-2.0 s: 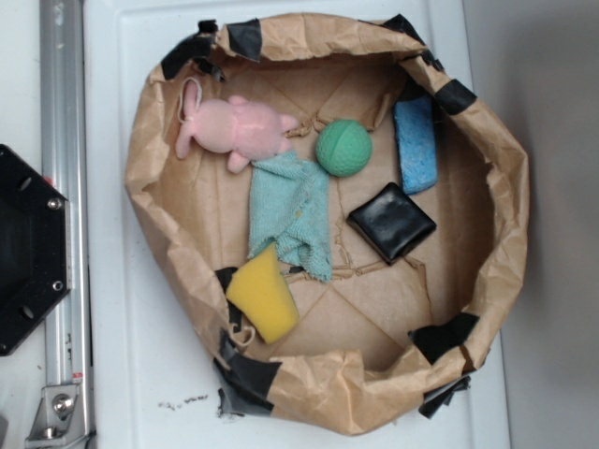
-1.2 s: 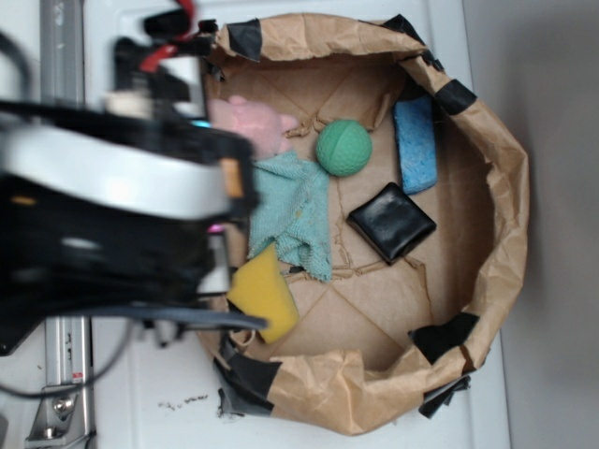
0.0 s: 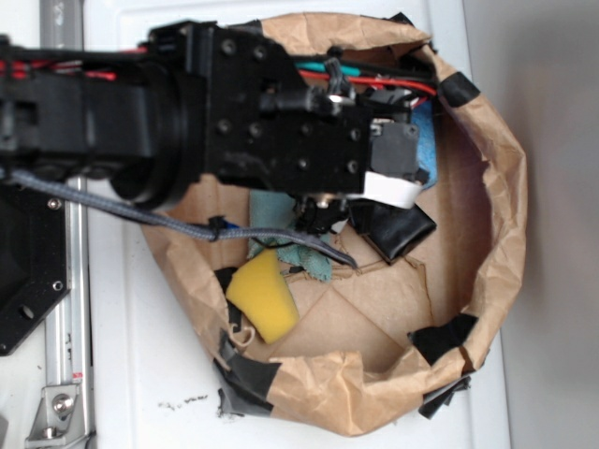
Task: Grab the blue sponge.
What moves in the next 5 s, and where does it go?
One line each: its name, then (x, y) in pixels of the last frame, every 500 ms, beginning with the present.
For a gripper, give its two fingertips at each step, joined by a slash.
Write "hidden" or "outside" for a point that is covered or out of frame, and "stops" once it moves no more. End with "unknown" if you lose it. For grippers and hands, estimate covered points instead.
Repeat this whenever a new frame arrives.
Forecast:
blue sponge: (415, 145) (415, 145) (415, 145) (415, 145) hidden hidden hidden hidden hidden hidden (405, 163)
black square box: (392, 223) (392, 223) (392, 223) (396, 226) (414, 241) (425, 247) (426, 247) (423, 248) (421, 247) stops
black robot gripper: (329, 98)/(329, 213) (342, 96)/(340, 207) (355, 94)/(351, 201) (367, 97)/(362, 199) (386, 112)/(373, 213) (398, 121)/(384, 219) (398, 126)/(386, 217) (374, 130)/(355, 222) (384, 122)/(353, 212) (393, 115)/(351, 202) (402, 108)/(348, 192)

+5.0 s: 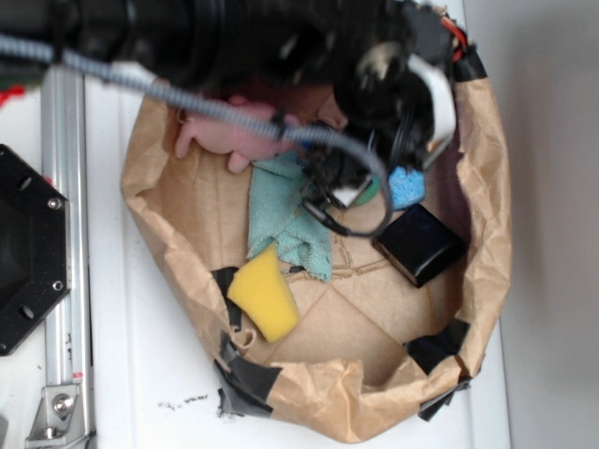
blue sponge: (405, 163) (405, 163) (405, 163) hidden hidden hidden hidden hidden (384, 164) hidden hidden
green ball: (355, 180) (355, 180) (355, 180) (358, 181) (362, 183) (366, 186) (368, 186) (365, 185) (363, 184) (284, 197) (246, 208)
black square box: (418, 245) (419, 245) (419, 246) (423, 247) (430, 249) (438, 251) (439, 250) (438, 250) (436, 250) (428, 247) (429, 247)
teal cloth: (290, 213) (290, 213) (290, 213) (290, 213) (290, 213) (290, 213) (290, 213) (290, 213) (290, 213) (256, 220) (226, 228)
yellow sponge: (264, 294) (264, 294) (264, 294) (264, 294) (264, 294) (264, 294) (264, 294) (264, 294) (264, 294) (254, 300) (244, 306)
pink plush bunny: (234, 128) (234, 128) (234, 128) (234, 128) (234, 128) (234, 128) (234, 128) (234, 128) (234, 128) (225, 130) (218, 131)
black robot gripper: (402, 108)/(348, 192) (399, 103)/(346, 188) (402, 120)/(349, 206) (414, 131)/(365, 220) (428, 139)/(381, 229) (433, 145)/(384, 233) (434, 145)/(387, 230) (425, 143)/(387, 227) (416, 140)/(386, 224) (338, 157)/(312, 246) (310, 165)/(284, 257)

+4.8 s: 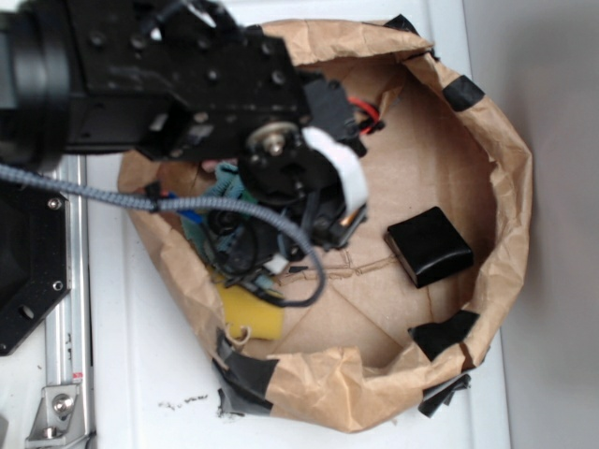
blue sponge: hidden (304, 176) (308, 176) (311, 184) (304, 205) (294, 215) (308, 206) (312, 205) hidden hidden (314, 206)
green ball: (234, 210) (265, 203) (271, 202) (271, 202) (256, 220) (242, 231) (258, 220) (265, 215) stops
pink plush bunny: (217, 131) (219, 131) (219, 131) (221, 133) (215, 139) (208, 143) (216, 140) (222, 140) hidden hidden hidden
black robot gripper: (295, 168)/(270, 262) (334, 161)/(306, 250) (356, 136)/(356, 239) (328, 128)/(381, 213) (298, 151)/(373, 221) (277, 161)/(355, 227) (283, 150)/(354, 219) (282, 146)/(343, 222) (290, 152)/(329, 244) (298, 158)/(314, 267) (304, 156)/(307, 264)

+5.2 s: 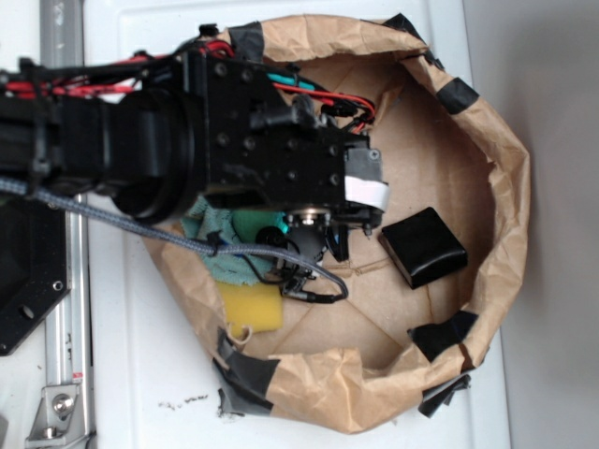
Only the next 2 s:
blue sponge: (314, 206) (322, 199) (327, 195) hidden (337, 201)
green ball: (261, 214) (264, 209) (286, 231) hidden hidden
black robot gripper: (307, 154)/(305, 260) (315, 175)/(310, 237) (346, 187)/(343, 246) (357, 192)/(356, 259) (328, 192)/(328, 262)

